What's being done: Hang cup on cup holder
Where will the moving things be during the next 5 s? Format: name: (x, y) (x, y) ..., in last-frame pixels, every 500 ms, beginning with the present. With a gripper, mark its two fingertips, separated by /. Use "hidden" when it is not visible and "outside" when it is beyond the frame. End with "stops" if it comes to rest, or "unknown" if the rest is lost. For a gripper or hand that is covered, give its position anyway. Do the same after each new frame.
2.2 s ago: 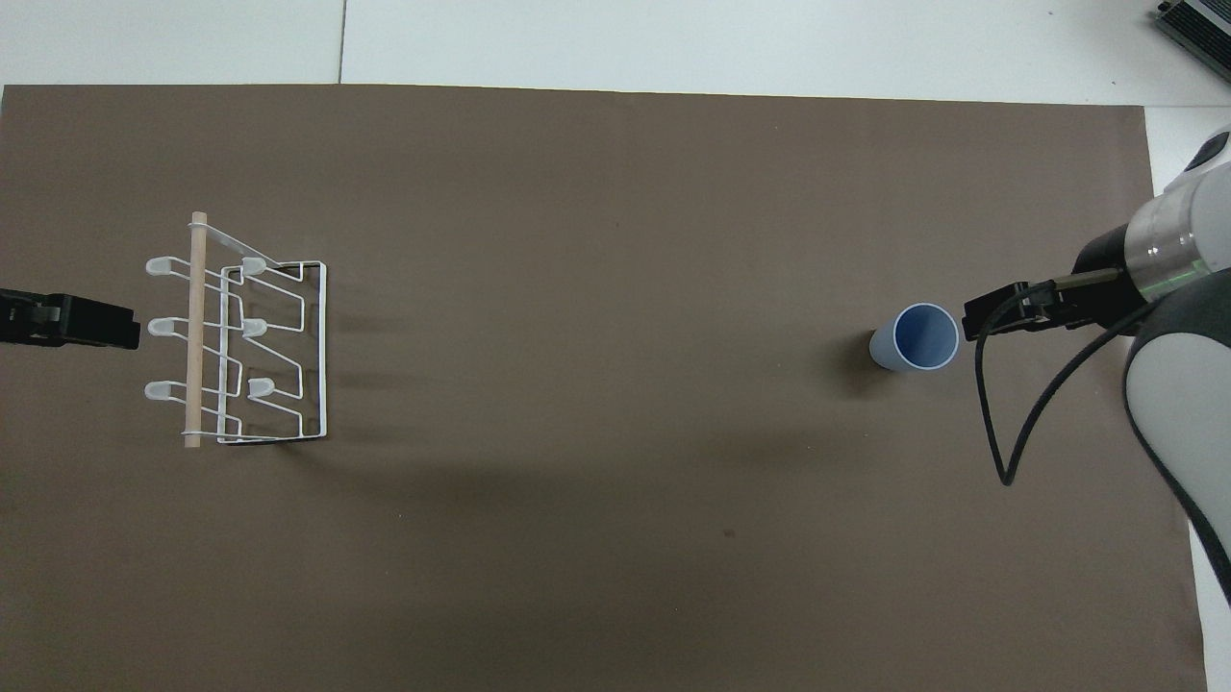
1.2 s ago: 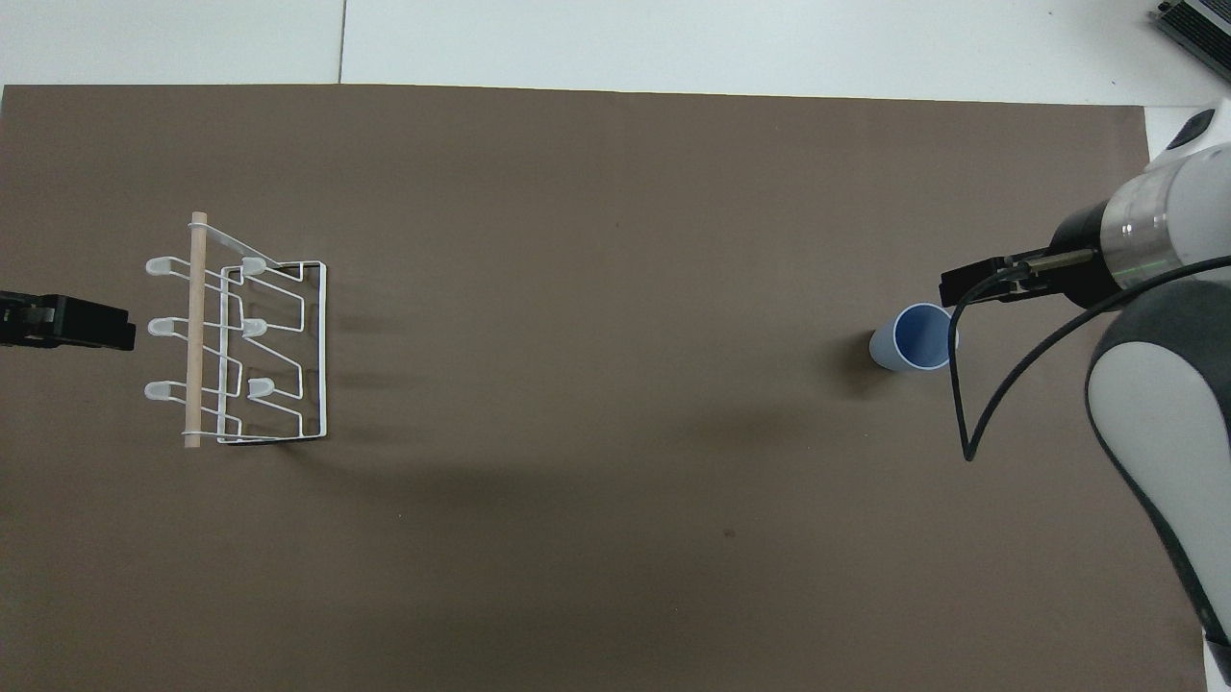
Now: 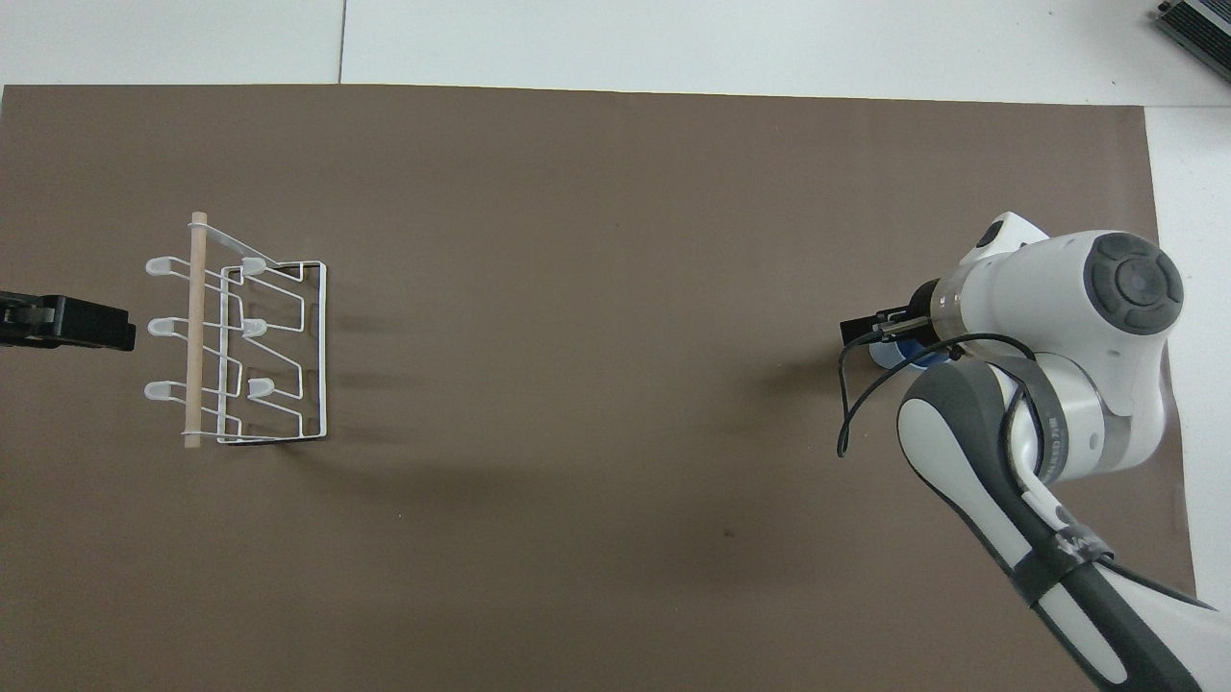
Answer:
blue plastic cup: (914, 338) (914, 338) (912, 336) (914, 328) (922, 307) (932, 287) (899, 295) (782, 308) (597, 345) (440, 386) (387, 409)
robot's left gripper: (122, 335)/(10, 333) (122, 336)/(10, 333) (122, 336)/(10, 333) (122, 336)/(10, 333) (122, 336)/(10, 333) (123, 336)/(11, 333) (141, 348)/(32, 348) (208, 308)/(135, 377) (246, 298)/(200, 400) (277, 263)/(284, 378) (301, 295)/(303, 411)
robot's right gripper: (920, 318)/(850, 331) (903, 333)/(838, 346) (879, 338)/(854, 343) (871, 338)/(867, 339) (892, 319)/(888, 320) (887, 296)/(882, 297) (877, 316)/(871, 318) (756, 325)/(751, 326) (571, 346)/(566, 345) (393, 378)/(386, 377) (335, 395)/(328, 393)

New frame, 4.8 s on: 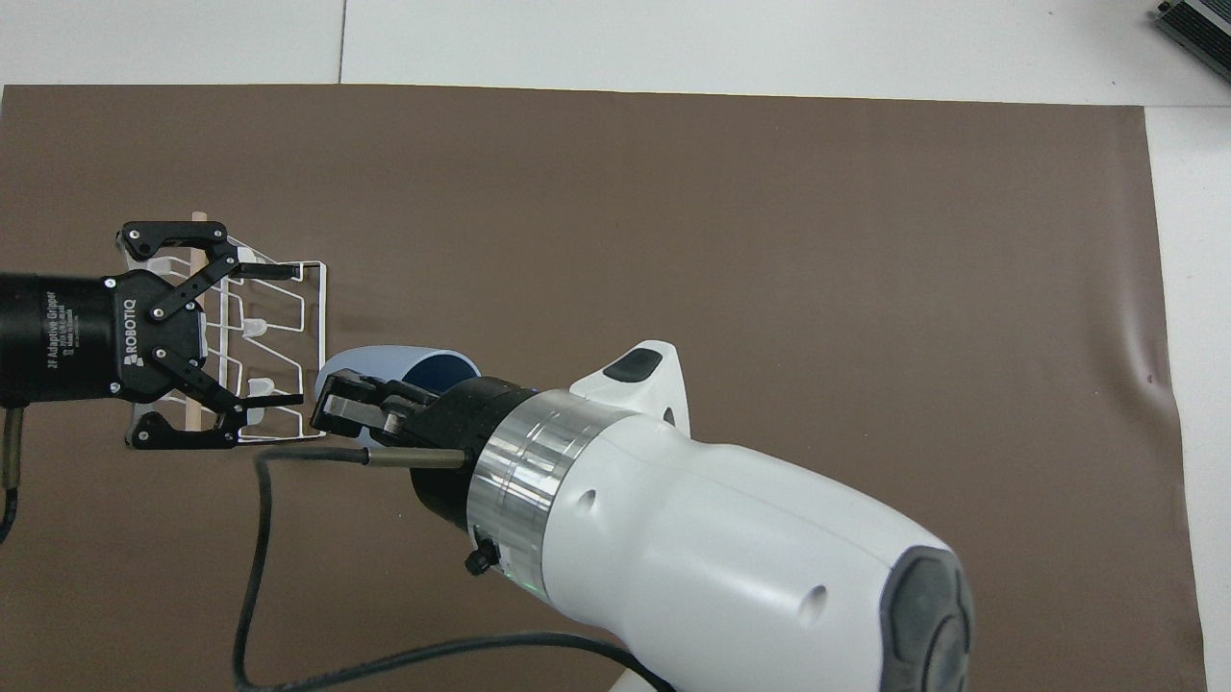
blue plastic cup: (400, 400) (372, 419) (373, 421) (375, 423) (377, 426) (377, 427) (362, 422) (321, 409) (245, 354) (196, 283) hidden
robot's left gripper: (286, 274)/(295, 389) (310, 323)/(304, 440) (306, 359)/(293, 484) (339, 360)/(329, 482) (355, 366)/(351, 459) (356, 368)/(353, 458) (339, 364)/(337, 454) (295, 360)/(290, 443) (221, 304)/(206, 380) (158, 224)/(122, 291) (176, 167)/(126, 222)
robot's right gripper: (355, 386)/(348, 385) (322, 403)/(315, 400) (326, 402)/(320, 400) (330, 404)/(323, 402) (333, 406)/(326, 404) (334, 407)/(328, 405) (381, 411)/(322, 389) (468, 411)/(371, 388) (635, 388)/(547, 405) (820, 388)/(732, 406) (948, 388)/(860, 403)

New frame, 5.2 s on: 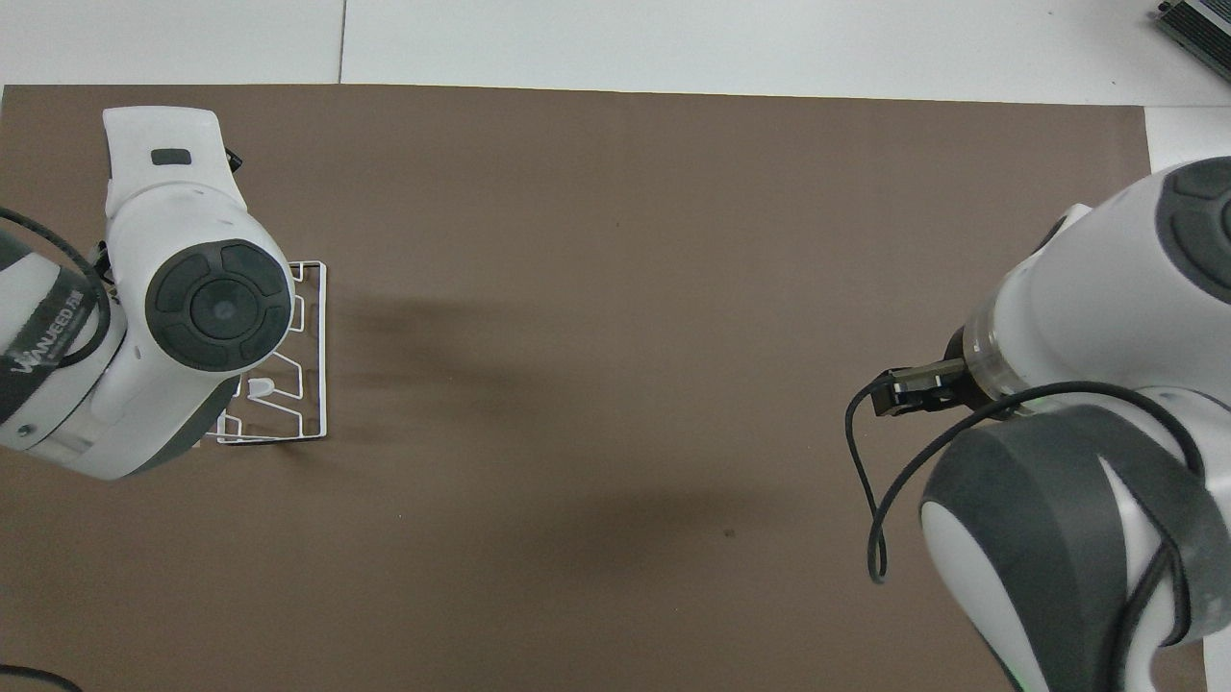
blue plastic cup: hidden (185, 229) (195, 239) (193, 241) (186, 234) (188, 234) (216, 251) (266, 278) (276, 289) stops
robot's left gripper: (176, 164)/(125, 218) (207, 192)/(158, 243) (215, 208)/(167, 259) (214, 209)/(166, 260) (203, 203)/(154, 254) (204, 198)/(157, 249) (209, 210)/(162, 259) (230, 205)/(168, 267) (248, 191)/(194, 258) (289, 194)/(232, 260) (269, 251)/(179, 290)
robot's right gripper: (979, 391)/(890, 404) (1031, 377)/(946, 387) (997, 409)/(919, 414) stops

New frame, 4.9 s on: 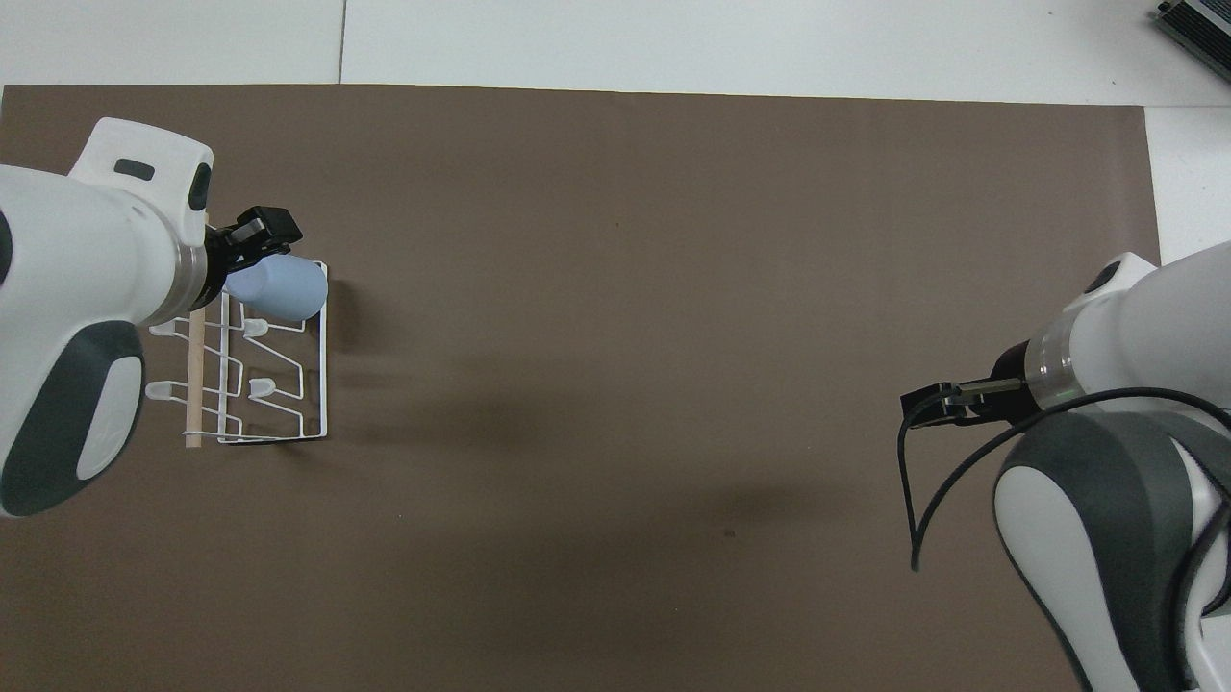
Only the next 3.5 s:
robot's left gripper: (277, 239)/(194, 286) (222, 311)/(117, 324) (119, 354)/outside (110, 355)/outside (102, 353)/outside (100, 355)/outside (102, 356)/outside (115, 350)/(1, 347)

